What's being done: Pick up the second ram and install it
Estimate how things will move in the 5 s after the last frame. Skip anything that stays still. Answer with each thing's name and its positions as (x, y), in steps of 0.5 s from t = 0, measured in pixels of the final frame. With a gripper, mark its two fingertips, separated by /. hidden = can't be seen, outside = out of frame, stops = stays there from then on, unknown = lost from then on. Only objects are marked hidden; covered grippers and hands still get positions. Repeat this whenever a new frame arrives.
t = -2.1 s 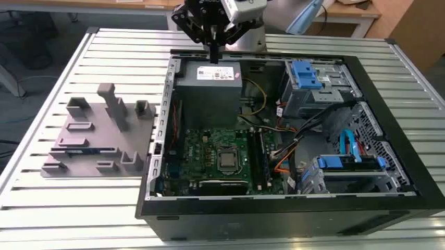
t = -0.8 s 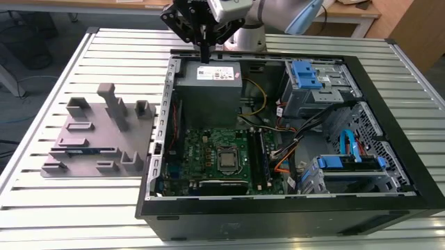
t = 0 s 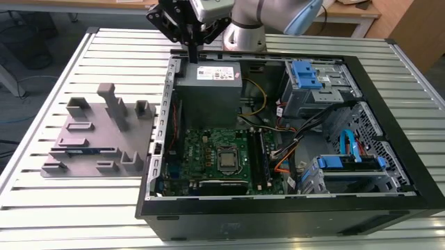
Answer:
gripper: (196, 61)/(195, 61) (189, 61)/(189, 61) (184, 61)/(184, 61) (181, 62)/(181, 62) (178, 62)/(178, 62) (172, 62)/(171, 62) (165, 62)/(165, 62) (159, 62)/(159, 62) (155, 62)/(154, 62) (150, 62)/(149, 62) (145, 62)/(144, 62)

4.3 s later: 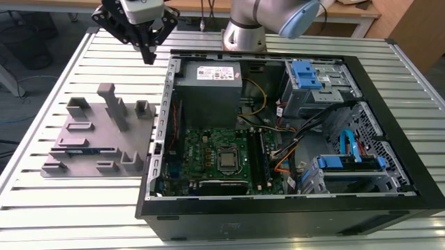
gripper: (152, 62)/(151, 62) (147, 62)/(146, 62) (142, 62)/(141, 62) (136, 62)/(135, 62) (129, 62)/(128, 62) (122, 62)/(121, 62) (114, 63)/(114, 63) (108, 66)/(107, 66) (102, 71)/(101, 71) (96, 76)/(95, 76) (90, 81)/(90, 81)

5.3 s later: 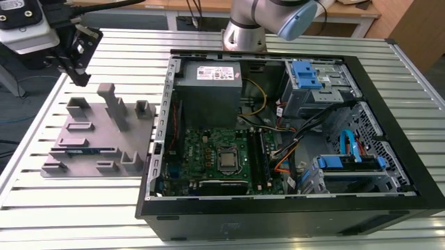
gripper: (87, 83)/(86, 83) (81, 87)/(80, 87) (75, 91)/(75, 91) (70, 94)/(69, 94) (65, 98)/(64, 98) (60, 101)/(60, 101) (55, 105)/(55, 105) (52, 113)/(51, 113) (52, 119)/(52, 119) (49, 122)/(49, 122) (52, 124)/(51, 124)

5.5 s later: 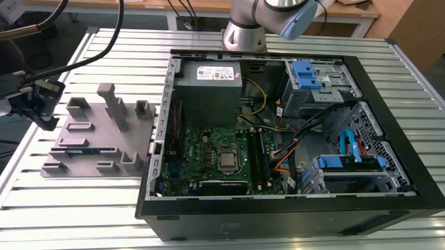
gripper: (55, 127)/(54, 127) (57, 130)/(57, 130) (60, 133)/(60, 133) (62, 136)/(62, 136) (65, 139)/(64, 139) (67, 141)/(67, 141) (69, 144)/(69, 144) (71, 142)/(71, 142) stops

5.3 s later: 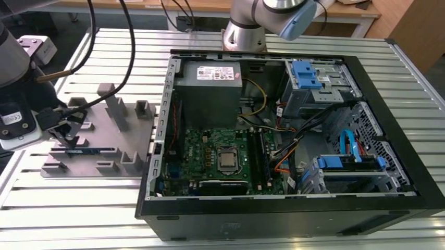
gripper: (74, 144)/(74, 144) (76, 146)/(75, 146) (77, 148)/(77, 148) (79, 150)/(78, 150) (80, 151)/(80, 151) (83, 152)/(82, 152) (83, 149)/(83, 149) stops

